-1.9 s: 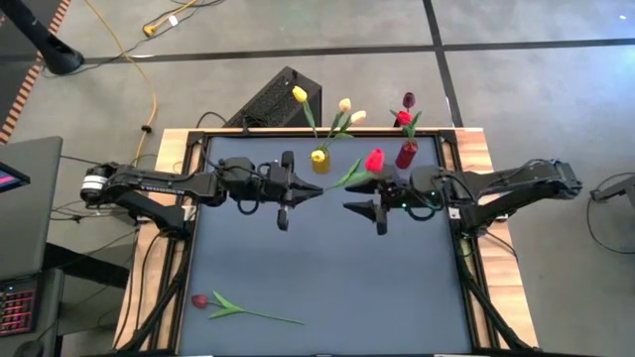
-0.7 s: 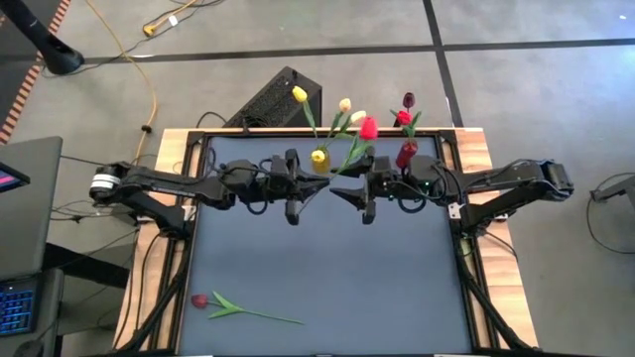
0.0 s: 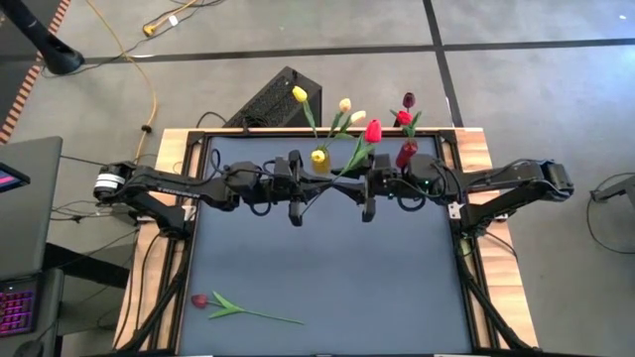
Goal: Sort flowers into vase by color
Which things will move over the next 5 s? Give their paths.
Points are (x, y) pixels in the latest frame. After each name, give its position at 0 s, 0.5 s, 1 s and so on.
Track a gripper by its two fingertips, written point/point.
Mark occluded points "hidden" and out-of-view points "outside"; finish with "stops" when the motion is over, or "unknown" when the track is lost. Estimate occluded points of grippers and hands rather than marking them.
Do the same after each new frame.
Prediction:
bright red tulip: (351, 160) (356, 161) (390, 146) (454, 112) (446, 105) (441, 102) (432, 106) (429, 114) (424, 125) (419, 136) (420, 139)
robot's left gripper: (333, 183)/(333, 183) (332, 179)/(332, 179) (321, 167)/(324, 176) (318, 170)/(321, 179) (318, 169)/(321, 179) (318, 171)/(321, 180) (318, 171)/(321, 180) (319, 175)/(321, 184) (318, 175)/(321, 184) (309, 207)/(309, 216) (285, 254)/(281, 263)
robot's right gripper: (331, 184)/(332, 172) (331, 178)/(331, 178) (374, 164)/(374, 163) (435, 127)/(436, 126) (433, 116)/(434, 115) (428, 113)/(429, 113) (424, 116)/(426, 115) (421, 125)/(422, 124) (418, 127)/(426, 125) (419, 145)/(434, 137) (409, 178)/(418, 169)

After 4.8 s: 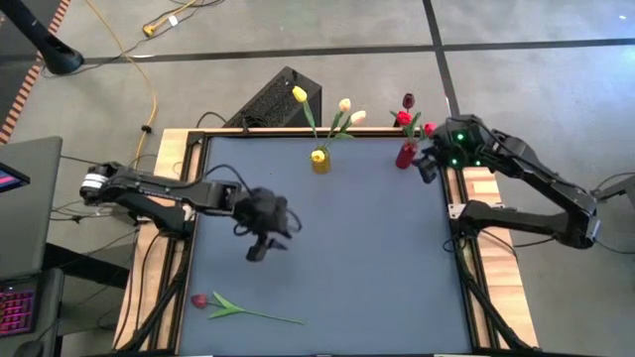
dark red tulip: (235, 308) (235, 308) (235, 308) (235, 308) hidden (288, 265) (298, 268) (309, 262) (313, 260) (311, 260) (340, 237)
robot's left gripper: (291, 238)/(288, 248) (268, 282)/(262, 294) (257, 303)/(252, 316) (248, 304)/(243, 315) (264, 294)/(264, 295) (314, 247)/(314, 247) (320, 243)/(320, 243) (327, 233)/(327, 233) (327, 234)/(327, 234) (327, 236)/(327, 236) (329, 225)/(332, 225)
robot's right gripper: (411, 162)/(421, 152) (411, 202)/(416, 190) (416, 226)/(416, 211) (412, 233)/(414, 219) (406, 234)/(407, 220) (401, 245)/(394, 224) (373, 247)/(365, 228) (345, 227)/(339, 211) (331, 225)/(325, 210) (328, 221)/(327, 217) (337, 230)/(337, 229)

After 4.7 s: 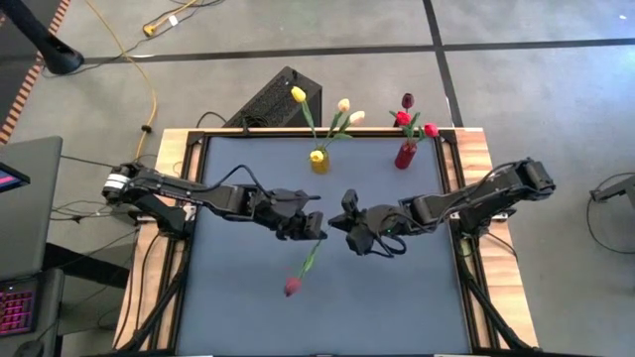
dark red tulip: (310, 260) (361, 222) (412, 185) (449, 148) (466, 112) (477, 95) (480, 83) (487, 66) (488, 60) (483, 61) (473, 64)
robot's left gripper: (327, 234)/(327, 234) (332, 212)/(337, 214) (311, 173)/(317, 180) (310, 176)/(317, 183) (312, 180)/(319, 188) (312, 181)/(319, 188) (313, 183)/(319, 191) (314, 187)/(320, 196) stops
robot's right gripper: (330, 225)/(330, 225) (351, 228)/(351, 228) (394, 204)/(394, 203) (434, 163)/(434, 162) (444, 139)/(444, 139) (458, 125)/(459, 125) (464, 114)/(465, 114) (465, 97)/(466, 97) (458, 90)/(458, 90) (457, 91)/(457, 91) (444, 94)/(445, 94)

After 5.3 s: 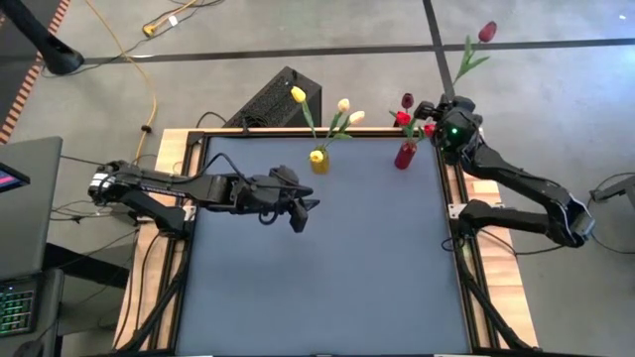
dark red tulip: (465, 65) (467, 66) (472, 62) (484, 53) (486, 80) (458, 126) (410, 172) (381, 190) (368, 195) (369, 194) (369, 189)
robot's left gripper: (313, 192)/(319, 201) (313, 192)/(319, 201) (313, 195)/(319, 205) (313, 194)/(319, 204) (315, 192)/(320, 201) (339, 199)/(340, 211) (369, 201)/(370, 215) (379, 189)/(380, 202) (382, 195)/(382, 208) stops
robot's right gripper: (443, 95)/(444, 96) (443, 96)/(443, 96) (445, 88)/(445, 89) (448, 78)/(449, 78) (437, 98)/(438, 97) (416, 144)/(416, 144) (399, 191)/(399, 191) (390, 205)/(390, 204) (379, 208)/(379, 207) stops

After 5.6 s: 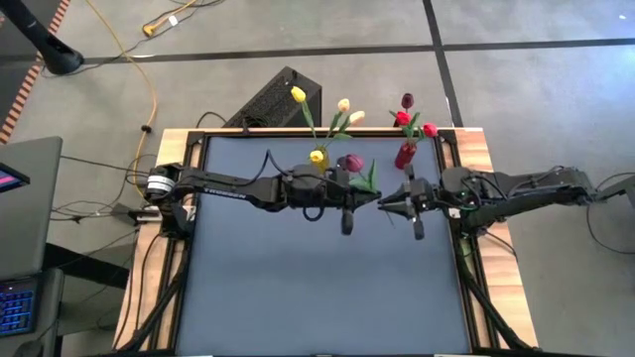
dark red tulip: (369, 182) (367, 179) (365, 178) (368, 187) (387, 182) (398, 156) (395, 145) (394, 145) (394, 144) (398, 138) (399, 139)
robot's left gripper: (381, 195)/(381, 195) (378, 186)/(378, 186) (377, 182)/(377, 182) (386, 190)/(386, 190) (406, 183)/(406, 183) (404, 151)/(404, 151) (402, 145)/(402, 145) stops
robot's right gripper: (379, 209)/(378, 204) (383, 208)/(382, 190) (397, 219)/(400, 205) (407, 218)/(413, 205) (414, 212)/(420, 200) (414, 210)/(420, 198) (413, 206)/(420, 194) stops

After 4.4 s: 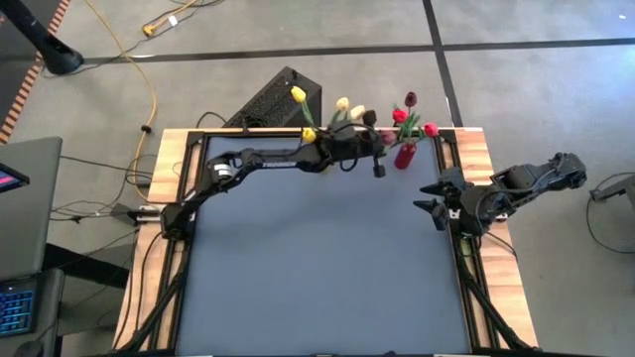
dark red tulip: (398, 138) (399, 139) (397, 141) (395, 146) (395, 148) (395, 148) (401, 143) (408, 137) stops
robot's left gripper: (404, 140)/(404, 140) (403, 143)/(403, 143) (402, 142)/(403, 146) (401, 141)/(403, 147) (402, 143)/(403, 149) (402, 143)/(403, 149) (400, 141)/(401, 148) (397, 135)/(399, 141) (398, 137)/(399, 144) (400, 143)/(401, 150) (400, 148)/(401, 154)
robot's right gripper: (414, 203)/(421, 190) (414, 203)/(421, 191) (410, 190)/(418, 176) (392, 163)/(404, 146) (383, 158)/(393, 142) (383, 154)/(387, 146) (392, 143)/(393, 143) (408, 133)/(409, 132) (414, 129)/(415, 128) stops

